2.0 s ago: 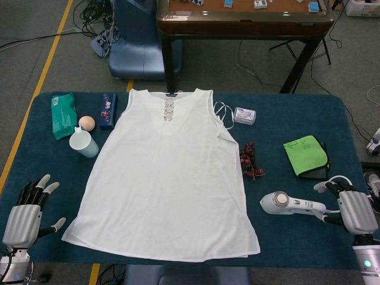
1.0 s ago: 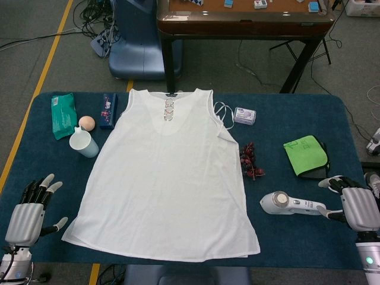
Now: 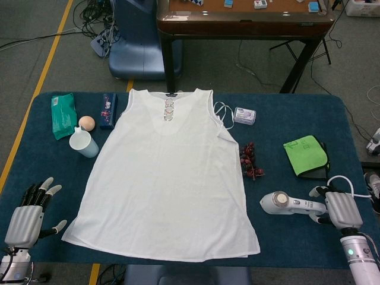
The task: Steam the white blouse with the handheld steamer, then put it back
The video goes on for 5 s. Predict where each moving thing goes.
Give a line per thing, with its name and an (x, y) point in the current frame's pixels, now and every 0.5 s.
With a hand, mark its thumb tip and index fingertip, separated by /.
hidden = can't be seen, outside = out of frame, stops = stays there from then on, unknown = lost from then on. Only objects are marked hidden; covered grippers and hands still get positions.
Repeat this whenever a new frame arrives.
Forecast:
white handheld steamer: (290, 204) (290, 204) (290, 204) (288, 204) (289, 203) (289, 202) (289, 199) (284, 195) (269, 190) (240, 182) (214, 180)
left robot hand: (65, 221)/(61, 186) (63, 222)/(58, 187) (62, 223)/(56, 188) (60, 224)/(54, 189) (61, 224)/(54, 189) (62, 224)/(56, 190) (62, 225)/(57, 190) (63, 225)/(59, 190) (73, 225)/(74, 191) (97, 231)/(112, 198) (118, 239)/(140, 212)
right robot hand: (311, 214)/(310, 194) (302, 212)/(300, 194) (297, 211)/(294, 196) (295, 214)/(295, 197) (296, 213)/(296, 196) (297, 212)/(297, 194) (297, 209)/(297, 191) (293, 206)/(293, 188) (280, 201)/(279, 183) (252, 189)/(249, 172) (224, 185)/(219, 169)

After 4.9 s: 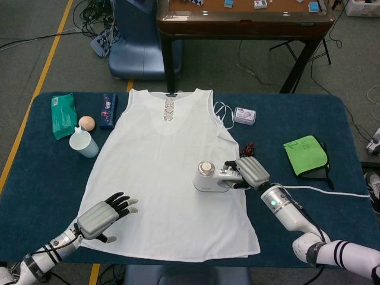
white handheld steamer: (218, 179) (201, 184) (189, 190) (181, 199) (179, 208) (188, 204) (195, 197) (190, 214) (191, 214) (193, 202) (193, 211)
left robot hand: (115, 239)/(137, 210) (124, 242)/(148, 216) (122, 244)/(145, 218) (121, 246)/(145, 220) (120, 247)/(144, 221) stops
right robot hand: (229, 184)/(224, 168) (209, 189)/(203, 173) (198, 194)/(191, 178) (190, 202)/(181, 188) (188, 210)/(178, 196) (198, 206)/(188, 192) (205, 201)/(196, 187) (202, 216)/(191, 202) (203, 216)/(192, 203) (205, 205)/(194, 192) (205, 213)/(194, 200)

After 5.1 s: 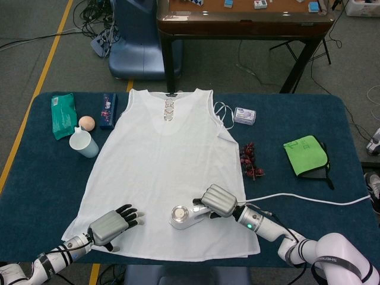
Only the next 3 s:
white handheld steamer: (194, 214) (209, 215) (252, 200) (274, 197) (279, 200) stops
left robot hand: (119, 249)/(143, 223) (117, 246)/(141, 219) (114, 238)/(135, 209) (112, 236)/(133, 206) (110, 236)/(130, 205) (106, 226)/(121, 194) (76, 207)/(75, 172)
right robot hand: (205, 216)/(194, 203) (221, 218)/(210, 204) (263, 208)/(255, 190) (282, 206)/(277, 187) (289, 208)/(282, 188) (289, 207)/(284, 175) (305, 199)/(305, 172)

